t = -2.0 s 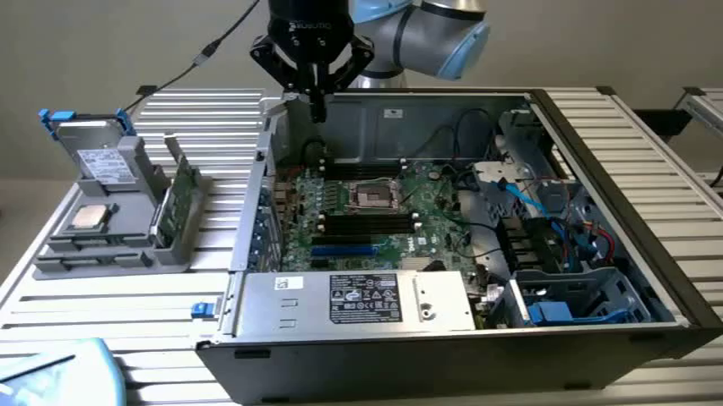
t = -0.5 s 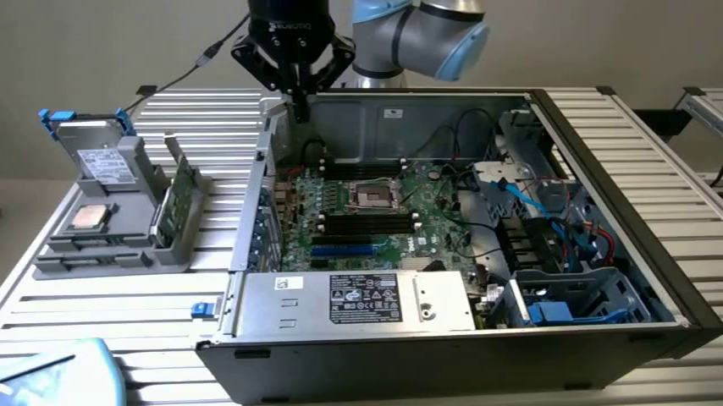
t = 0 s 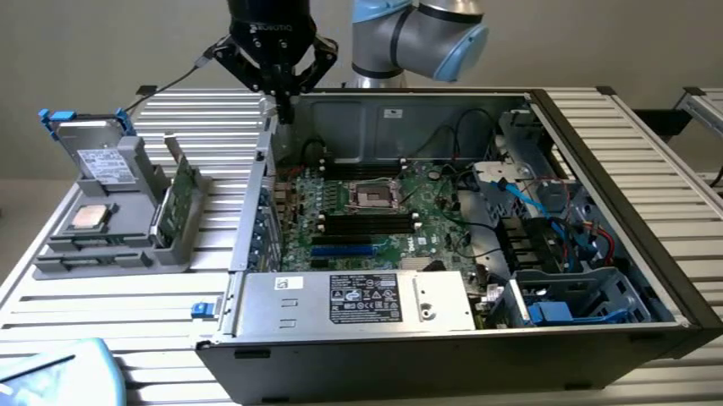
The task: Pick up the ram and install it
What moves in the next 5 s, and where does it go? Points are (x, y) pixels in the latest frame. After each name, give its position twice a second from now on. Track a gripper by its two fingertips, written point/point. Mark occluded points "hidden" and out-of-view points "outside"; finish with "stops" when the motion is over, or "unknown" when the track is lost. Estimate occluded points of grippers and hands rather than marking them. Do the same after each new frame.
black robot gripper: (284, 123)/(290, 123) (261, 127)/(268, 126) (242, 130)/(249, 129) (224, 132)/(231, 130) (207, 133)/(214, 132) (189, 135)/(196, 134) (172, 137)/(179, 136) (155, 142)/(162, 140) (138, 147)/(145, 145) (127, 151)/(133, 149) (116, 155)/(123, 153)

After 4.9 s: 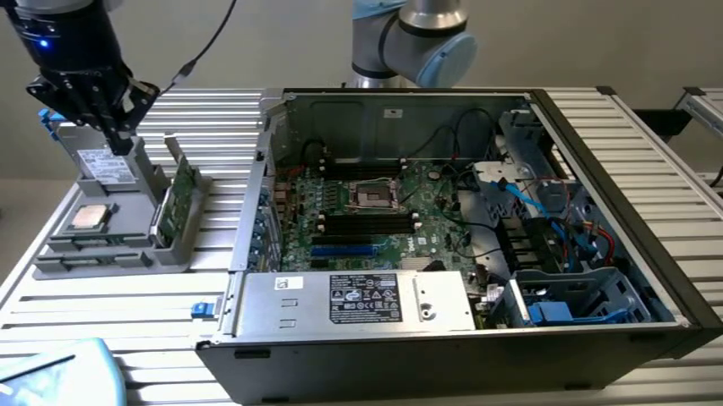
black robot gripper: (119, 155)/(125, 152) (108, 158)/(114, 156) (97, 162)/(103, 160) (86, 166)/(93, 164) (76, 171)/(82, 169) (66, 176)/(73, 174) (59, 180)/(66, 178) stops

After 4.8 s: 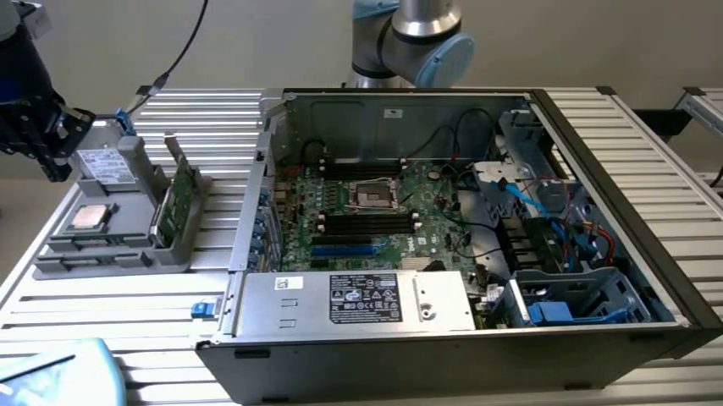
black robot gripper: (56, 182)/(64, 179) (56, 182)/(64, 179) (56, 182)/(64, 180) (56, 183)/(64, 181) (55, 184)/(63, 182) (54, 186)/(62, 184) (55, 188)/(62, 186) (56, 191)/(63, 188) (58, 193)/(65, 191) (61, 197)/(67, 193) (63, 200)/(70, 196)

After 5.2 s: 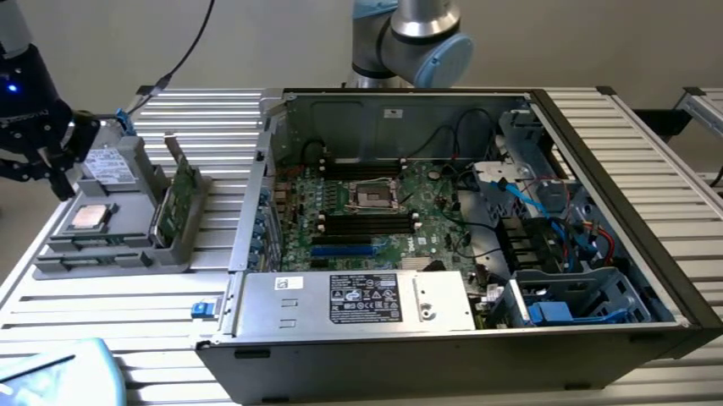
black robot gripper: (64, 201)/(71, 197) (67, 203)/(74, 200) (69, 206)/(76, 202) (72, 209)/(79, 205) stops

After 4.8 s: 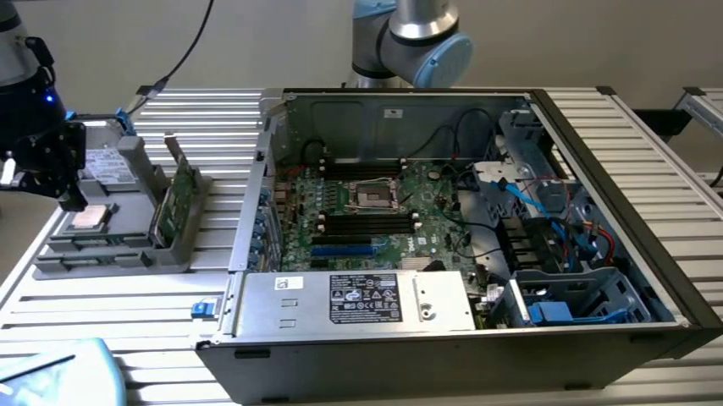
black robot gripper: (76, 211)/(80, 208) (76, 215)/(80, 211) (76, 219)/(80, 215) (76, 223)/(79, 219) (76, 227)/(79, 223) (77, 232)/(80, 228) (78, 237)/(81, 233) (79, 243)/(82, 238) (81, 248)/(83, 244) (84, 253)/(86, 249) (87, 258)/(89, 253)

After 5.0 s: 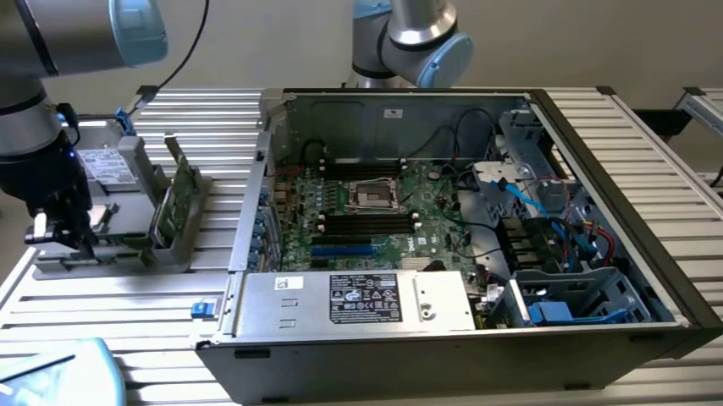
black robot gripper: (87, 258)/(89, 253) (90, 260)/(92, 254) (93, 261)/(95, 255) (96, 262)/(98, 257) (98, 264)/(101, 258) (101, 265)/(103, 259) (102, 266)/(105, 260) stops

